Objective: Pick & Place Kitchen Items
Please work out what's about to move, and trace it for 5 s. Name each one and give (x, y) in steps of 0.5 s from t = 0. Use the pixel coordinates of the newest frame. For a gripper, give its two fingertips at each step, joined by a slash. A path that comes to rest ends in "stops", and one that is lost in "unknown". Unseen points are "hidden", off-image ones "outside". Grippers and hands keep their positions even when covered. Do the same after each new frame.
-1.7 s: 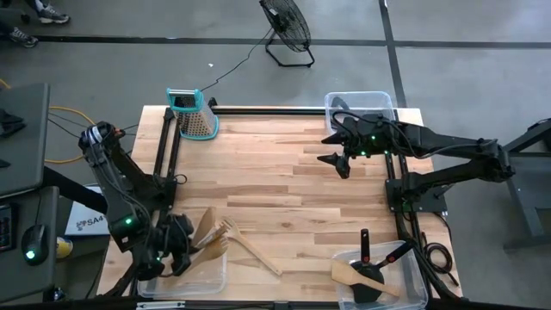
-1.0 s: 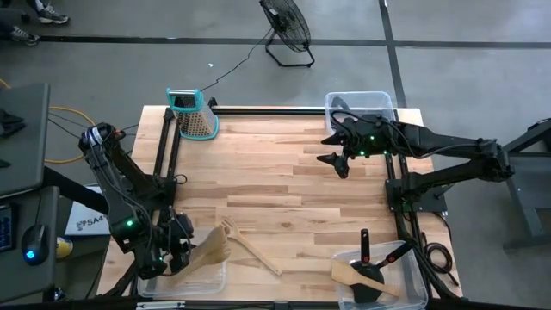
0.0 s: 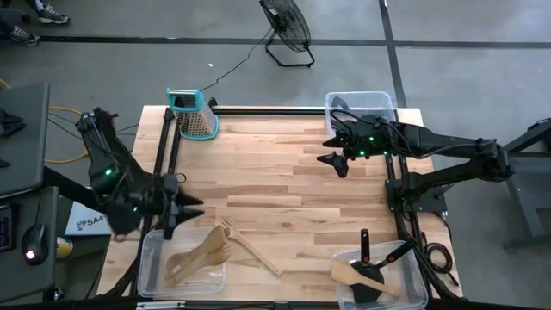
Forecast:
robot's left gripper: (204, 204)/(204, 213) (235, 183)/(235, 193) (265, 200)/(262, 215) (281, 217)/(274, 232) (280, 235)/(272, 248) (279, 249)/(269, 261) (279, 258)/(267, 267) (278, 261)/(265, 268) (277, 256)/(265, 264) (274, 246)/(269, 252) (274, 241)/(271, 244)
robot's right gripper: (317, 158)/(322, 146) (321, 162)/(327, 150) (321, 161)/(327, 150) (324, 163)/(330, 152) (325, 164)/(331, 153) (328, 166)/(334, 154) stops

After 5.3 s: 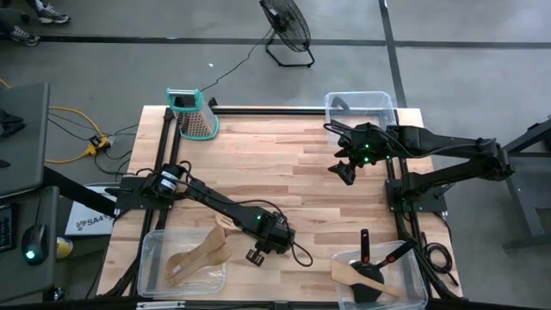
wooden fork: (250, 236) (255, 228) (261, 218) (267, 207) (269, 198) (270, 190) (262, 191) (240, 214) (220, 239) (205, 252) (197, 255)
robot's left gripper: (273, 241)/(271, 245) (275, 238)/(273, 242) (284, 222)/(283, 226) (292, 210)/(291, 214) (299, 201)/(299, 206) (303, 185)/(303, 190) (284, 171)/(286, 176) (256, 190)/(259, 195) (247, 215)/(250, 220) (230, 235)/(233, 240) (220, 226)/(223, 230)
robot's right gripper: (329, 169)/(334, 157) (329, 169)/(334, 157) (329, 169)/(335, 157) (336, 172)/(341, 159) (352, 164)/(356, 151) (351, 172)/(352, 159) (347, 182)/(346, 169) (346, 184)/(345, 171) (346, 185)/(345, 172) (347, 189)/(345, 176) (348, 191)/(346, 178)

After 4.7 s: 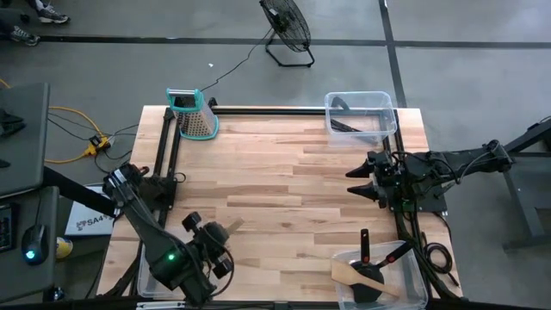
wooden fork: (200, 254) (195, 255) (191, 256) stops
robot's left gripper: (225, 232)/(228, 236) (217, 229)/(219, 234) (214, 235)/(216, 240) (216, 228)/(224, 243) (260, 191)/(269, 205) (297, 144)/(302, 158) (283, 134)/(287, 146) (246, 133)/(249, 144) (223, 132)/(226, 142) (215, 136)/(219, 145) (217, 139)/(220, 147)
robot's right gripper: (347, 189)/(345, 177) (348, 191)/(346, 178) (347, 190)/(346, 178) (348, 192)/(346, 179) (348, 193)/(346, 180) (359, 192)/(354, 178) (366, 181)/(359, 165) (356, 181)/(352, 165) (354, 186)/(349, 171) (353, 186)/(349, 171) (355, 180)/(352, 166)

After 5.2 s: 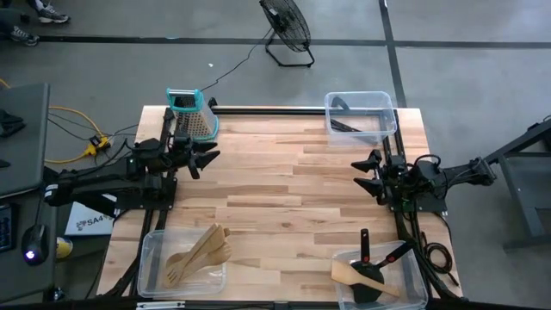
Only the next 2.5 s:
robot's left gripper: (217, 143)/(220, 150) (221, 152)/(222, 159) (219, 157)/(220, 164) (220, 165)/(220, 175) stops

